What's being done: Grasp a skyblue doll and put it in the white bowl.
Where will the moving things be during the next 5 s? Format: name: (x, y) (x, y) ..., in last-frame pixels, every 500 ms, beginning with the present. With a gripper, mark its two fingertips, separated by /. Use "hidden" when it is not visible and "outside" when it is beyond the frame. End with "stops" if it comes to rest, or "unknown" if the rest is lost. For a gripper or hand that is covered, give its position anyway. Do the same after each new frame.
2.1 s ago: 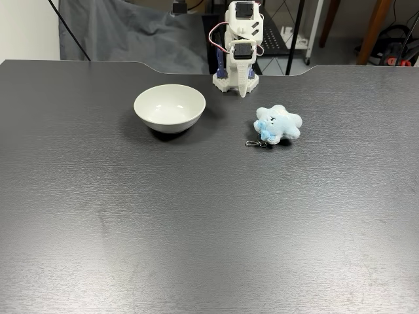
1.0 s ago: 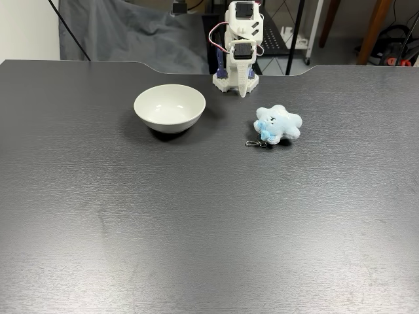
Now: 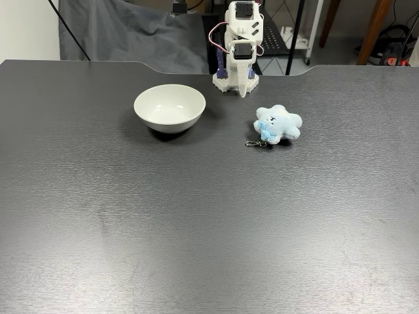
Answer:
gripper: (242, 98)/(242, 98) (242, 98)/(242, 98) (241, 102)/(241, 102) (241, 109)/(241, 109) (241, 75)/(241, 75) (267, 54)/(267, 54) (278, 84)/(278, 84) (278, 85)/(278, 85) (277, 87)/(284, 88) (275, 86)/(313, 95) (269, 99)/(304, 114)

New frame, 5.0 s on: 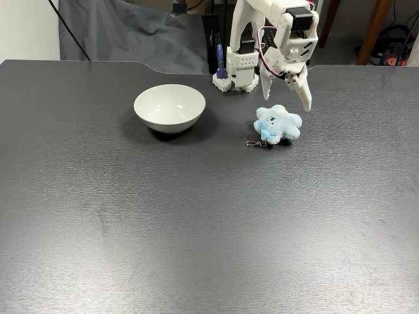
sky-blue plush doll: (278, 124) (278, 124) (278, 125) (278, 125) (278, 130) (268, 130) (270, 116) (204, 99) (160, 86) (161, 79) (163, 77)
white bowl: (170, 108) (170, 108) (170, 108) (170, 108) (170, 108) (170, 108) (170, 108) (161, 103) (155, 100) stops
gripper: (269, 99)/(304, 114) (267, 104)/(301, 120) (269, 111)/(304, 125) (269, 111)/(304, 125) (262, 126)/(296, 142) (258, 130)/(276, 138) (263, 121)/(275, 125) (191, 109)/(194, 116) (153, 83)/(148, 87) (154, 76)/(150, 80) (166, 83)/(162, 88)

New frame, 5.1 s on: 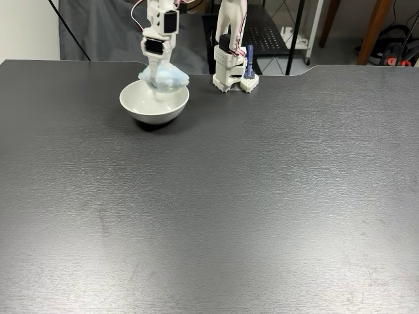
sky-blue plush doll: (164, 77) (161, 79) (159, 84) (155, 103) stops
gripper: (163, 81)/(158, 86) (161, 79)/(156, 84) (161, 78)/(147, 91) (158, 74)/(142, 86) (180, 10)/outside outside outside (251, 33)/(251, 31) (245, 83)/(245, 83) (238, 98)/(238, 98) (238, 98)/(238, 98)

